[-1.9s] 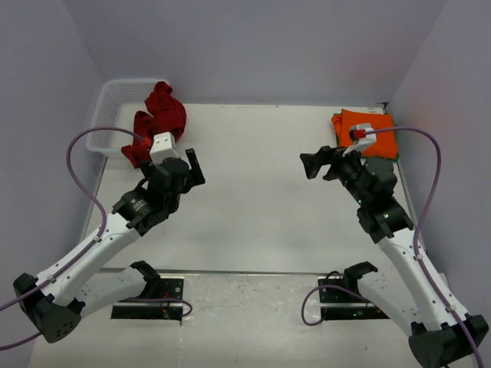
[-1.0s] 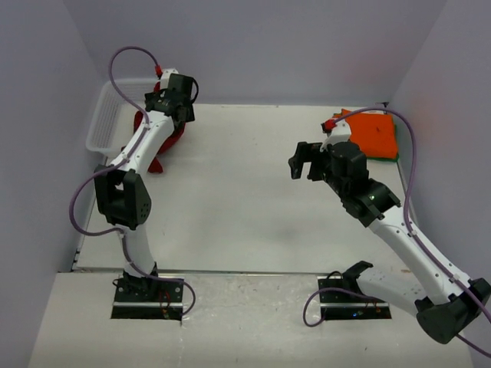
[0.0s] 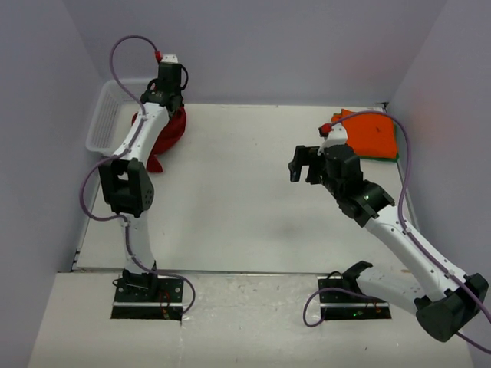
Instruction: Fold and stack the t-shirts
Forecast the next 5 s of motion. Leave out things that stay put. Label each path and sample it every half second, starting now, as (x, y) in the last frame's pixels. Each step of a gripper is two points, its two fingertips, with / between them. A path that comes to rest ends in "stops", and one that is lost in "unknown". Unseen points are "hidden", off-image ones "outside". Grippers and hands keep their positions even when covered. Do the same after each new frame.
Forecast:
dark red t-shirt: (158, 128) (187, 156) (216, 183) (226, 199) (225, 198) (224, 197) (224, 197) (224, 196) (224, 192) (230, 190) (232, 189)
robot's left gripper: (168, 101)/(168, 101) (191, 12)/(191, 12) (194, 42)/(194, 42) (174, 113)/(191, 113) (216, 152)/(220, 152) (240, 225)/(254, 231) (247, 229)/(251, 231) (235, 222)/(235, 222) (218, 224)/(234, 228) (214, 235)/(234, 241) (237, 232)/(237, 232)
robot's right gripper: (290, 163)/(317, 162) (299, 158)/(327, 163) (296, 163)/(324, 168) (291, 175)/(320, 178) (275, 206)/(299, 204) (277, 223)/(301, 223) (294, 242)/(298, 243) (299, 229)/(299, 229) (314, 178)/(314, 178) (312, 169)/(312, 169) (314, 168)/(314, 168)

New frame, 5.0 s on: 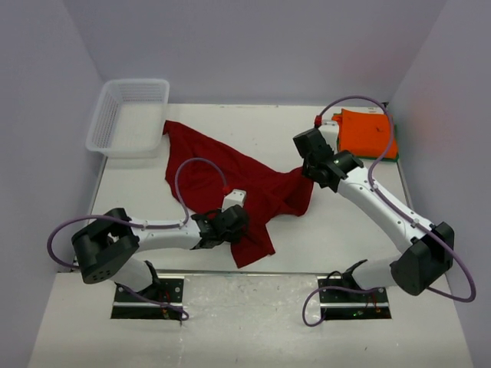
dark red t-shirt: (232, 189) (237, 182) (253, 185) (245, 185) (233, 170) (210, 173) (242, 201) (241, 183) (234, 169) stops
robot's left gripper: (234, 231)/(237, 232) (222, 218)/(222, 218) (170, 172)/(170, 172) (125, 146)/(125, 146) (124, 101)/(124, 101) (57, 101)/(57, 101) (164, 89)/(164, 89) (184, 118)/(184, 118) (195, 96)/(195, 96) (176, 104)/(200, 104) (227, 95)/(238, 96)
robot's right gripper: (314, 168)/(314, 168) (319, 165)/(319, 165) (336, 141)/(336, 141) (372, 135)/(372, 135) (377, 126)/(377, 126) (397, 137)/(397, 137) (372, 128)/(372, 128) (317, 132)/(317, 132) (311, 116)/(311, 116) (305, 111)/(325, 112) (336, 141)/(342, 142)

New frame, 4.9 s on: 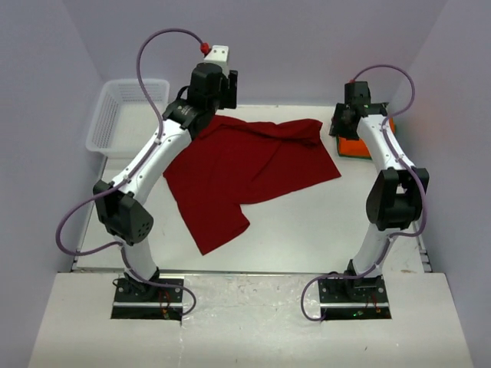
dark red t-shirt: (234, 166) (234, 166) (234, 166) (229, 170) (226, 172) stops
robot's left gripper: (212, 91)/(231, 93) (296, 162)/(296, 162) (301, 178)/(301, 178) (278, 189)/(278, 189) (265, 197)/(265, 197) (262, 200)/(262, 200) (262, 200)/(262, 200) (261, 199)/(261, 199) (245, 186)/(248, 187) (192, 237)/(204, 235) (182, 250)/(194, 247)
robot's right gripper: (334, 135)/(345, 137) (338, 154)/(338, 154) (336, 153)/(336, 153) (324, 167)/(324, 167) (307, 194)/(317, 196) (304, 208)/(314, 210) (302, 212)/(311, 214) (305, 214)/(306, 214) (302, 211)/(302, 211) (292, 211)/(292, 211) (287, 212)/(287, 212)

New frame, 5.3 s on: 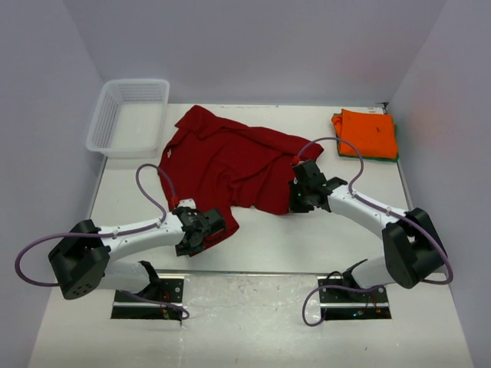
dark red t-shirt: (223, 173) (223, 173) (225, 171) (228, 165) (229, 165) (227, 169) (227, 171) (227, 171) (227, 171) (230, 170) (259, 164)
robot's left gripper: (183, 251)/(192, 249) (188, 252)/(195, 251) (195, 252)/(195, 252) (210, 216)/(210, 216) (199, 163)/(199, 163) (206, 203)/(211, 204) (207, 243)/(222, 243) (209, 243)/(221, 242) (211, 243)/(212, 243) (214, 229)/(214, 229) (209, 149)/(209, 149)
robot's right gripper: (288, 211)/(288, 211) (289, 210)/(289, 210) (290, 209)/(290, 209) (295, 200)/(295, 200) (304, 152)/(304, 152) (310, 159)/(310, 159) (307, 174)/(307, 174) (307, 176)/(307, 176) (307, 176)/(307, 176) (309, 175)/(309, 175) (321, 129)/(321, 129)

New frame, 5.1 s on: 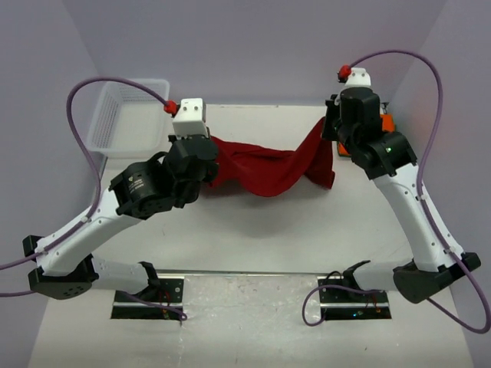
dark red t-shirt: (265, 163) (252, 163) (220, 178) (231, 189) (247, 142) (243, 90) (257, 118) (254, 134) (245, 76) (238, 90) (238, 151)
robot's left gripper: (206, 141)/(206, 141) (155, 118)/(155, 118) (63, 88)/(63, 88) (169, 38)/(169, 38) (173, 42)/(173, 42) (136, 15)/(136, 15) outside outside outside outside outside
robot's right gripper: (325, 120)/(325, 120) (346, 103)/(346, 103) (399, 129)/(399, 129) (353, 88)/(353, 88) (336, 49)/(336, 49) (354, 50)/(354, 50) outside (366, 13)/(366, 13) (372, 16)/(372, 16) (474, 38)/(474, 38) (371, 2)/(371, 2)

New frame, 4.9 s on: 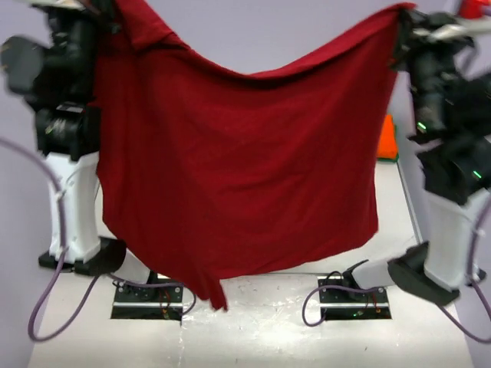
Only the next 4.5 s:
dark red t-shirt: (238, 157) (238, 118) (238, 82) (254, 129) (248, 157) (247, 166) (249, 172) (248, 173) (240, 160) (226, 144)
robot's left gripper: outside outside (140, 6)/(140, 6) (203, 137)/(203, 137) (184, 125)/(184, 125) (199, 161)/(199, 161) (191, 195)/(191, 195) (191, 219)/(191, 219) (175, 158)/(175, 158) (120, 70)/(120, 70)
robot's right gripper: (402, 3)/(402, 3) (364, 10)/(364, 10) (350, 50)/(350, 50) (334, 149)/(334, 149) (346, 129)/(346, 129) (321, 178)/(321, 178) (335, 208)/(335, 208) (351, 213)/(351, 213) (342, 159)/(342, 159) (367, 85)/(367, 85)

